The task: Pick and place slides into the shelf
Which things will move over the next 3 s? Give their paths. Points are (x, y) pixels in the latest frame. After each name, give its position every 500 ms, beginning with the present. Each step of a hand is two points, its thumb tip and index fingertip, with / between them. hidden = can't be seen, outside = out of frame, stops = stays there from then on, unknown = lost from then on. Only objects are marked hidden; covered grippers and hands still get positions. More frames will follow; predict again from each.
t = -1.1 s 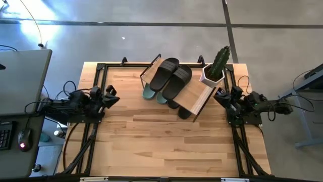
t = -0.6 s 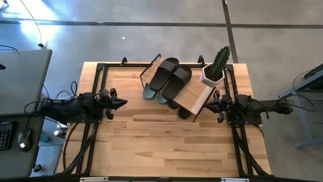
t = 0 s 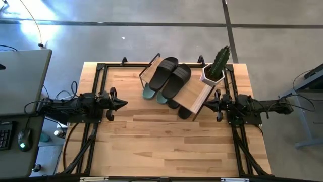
human hand: outside outside outside outside (3, 158)/(9, 154) (15, 145)/(22, 137) (17, 139)/(22, 131)

